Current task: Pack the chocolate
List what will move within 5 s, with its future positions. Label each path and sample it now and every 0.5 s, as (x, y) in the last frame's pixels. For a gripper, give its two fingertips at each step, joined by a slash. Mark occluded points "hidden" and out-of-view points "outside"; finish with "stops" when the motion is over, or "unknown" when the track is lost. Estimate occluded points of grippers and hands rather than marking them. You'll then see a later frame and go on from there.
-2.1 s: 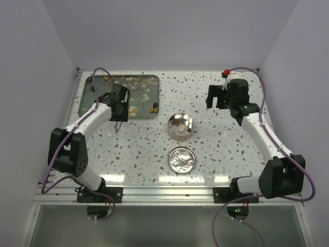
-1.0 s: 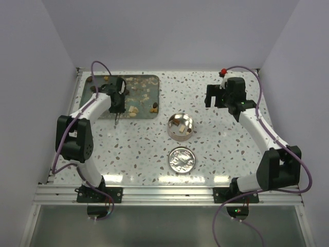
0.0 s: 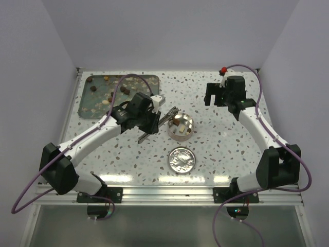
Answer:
metal tongs: (158, 125) (162, 130) (159, 121) (137, 108) (123, 105) (120, 105) (119, 104) (119, 103) (120, 101) (121, 100) (133, 100)
dark square chocolate: (126, 92) (126, 92) hidden hidden hidden (126, 92) (126, 92) (126, 92) (127, 91) (127, 91) (142, 89)
robot's left gripper: (154, 129)/(158, 131) (159, 135)/(164, 138) (159, 127)/(164, 130) (125, 110)/(131, 111) (117, 114)/(123, 114) (116, 114)/(123, 114) (116, 111)/(122, 111) (117, 110)/(123, 110) (119, 106)/(125, 106) (120, 106)/(124, 106) (127, 103)/(131, 104)

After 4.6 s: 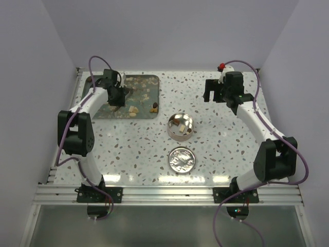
metal tongs: (121, 100) (138, 100) (160, 117) (163, 125) (156, 118) (118, 103) (115, 106) (115, 105) (116, 101) stops
dark square chocolate: (127, 91) (148, 88) (176, 106) (181, 116) (186, 122) stops
robot's left gripper: (120, 106)/(125, 106) (136, 105)/(140, 106) (159, 122)/(163, 124) (159, 127)/(164, 130) (151, 120)/(156, 122) (115, 110)/(122, 110) (112, 114)/(118, 114) (112, 112)/(119, 112) (113, 107)/(119, 107) (114, 106)/(120, 106) (114, 104)/(119, 104)

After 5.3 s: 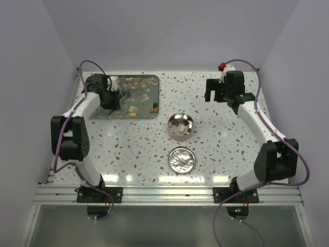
metal tongs: (118, 104) (133, 107) (149, 112) (159, 123) (161, 127) (162, 126) (141, 115) (116, 106) (106, 110) (105, 113) (106, 113)
dark round chocolate: (125, 93) (143, 95) (163, 99) (176, 112) (178, 116) (179, 124) stops
robot's left gripper: (115, 109)/(120, 109) (128, 110)/(132, 111) (146, 115)/(150, 117) (157, 130)/(161, 132) (157, 131)/(162, 133) (158, 130)/(163, 133) (154, 126)/(160, 128) (107, 111)/(113, 110) (104, 116)/(110, 115) (104, 122)/(110, 121) (104, 119)/(111, 118)

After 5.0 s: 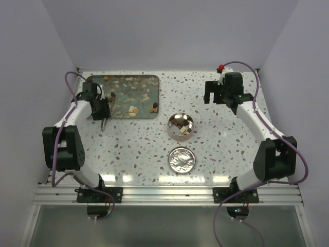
metal tongs: (106, 113) (107, 110) (108, 111) (134, 114) (161, 122) (163, 128) (147, 114) (128, 104) (110, 104) (109, 106) (108, 102)
brown oval chocolate: (111, 99) (110, 98) (112, 98) (144, 100) (177, 110) (176, 123) (173, 127) (172, 129) stops
robot's left gripper: (104, 119)/(111, 118) (105, 115)/(110, 114) (106, 116)/(110, 115) (131, 119)/(135, 119) (157, 125)/(162, 126) (158, 131)/(164, 133) (157, 127)/(163, 129) (125, 107)/(131, 107) (111, 111)/(117, 110) (107, 113)/(113, 112) (107, 110)/(113, 109)

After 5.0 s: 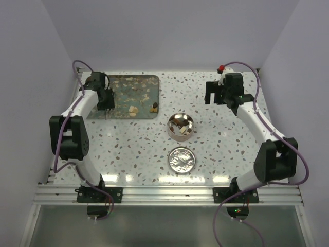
metal tongs: (108, 102) (108, 102) (111, 103) (129, 105) (152, 116) (163, 126) (165, 129) (145, 118) (106, 112) stops
small dark chocolate: (113, 94) hidden (114, 93) (136, 94) (165, 103) (178, 113) (178, 121) (176, 128) stops
robot's left gripper: (107, 109)/(113, 108) (106, 109)/(112, 108) (108, 108)/(112, 108) (126, 107)/(130, 108) (150, 120)/(154, 121) (160, 130)/(164, 132) (161, 133)/(166, 136) (139, 115)/(145, 117) (104, 121)/(111, 120) (101, 124)/(108, 123) (101, 120)/(108, 119)

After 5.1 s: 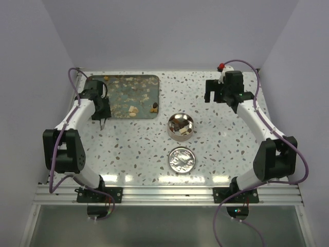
metal tongs: (104, 112) (103, 108) (103, 106) (104, 102) (122, 105) (145, 114) (159, 121) (166, 125) stops
white oval chocolate: hidden hidden hidden hidden (144, 100) (156, 104) (174, 111) (182, 115) (183, 118) (185, 125) (188, 128)
robot's left gripper: (101, 119)/(108, 118) (99, 116)/(107, 115) (101, 114)/(107, 113) (103, 108)/(108, 108) (121, 111)/(125, 111) (141, 116)/(146, 117) (159, 126)/(164, 128) (161, 128)/(166, 130) (162, 127)/(168, 130) (162, 128)/(168, 130) (160, 127)/(165, 129)

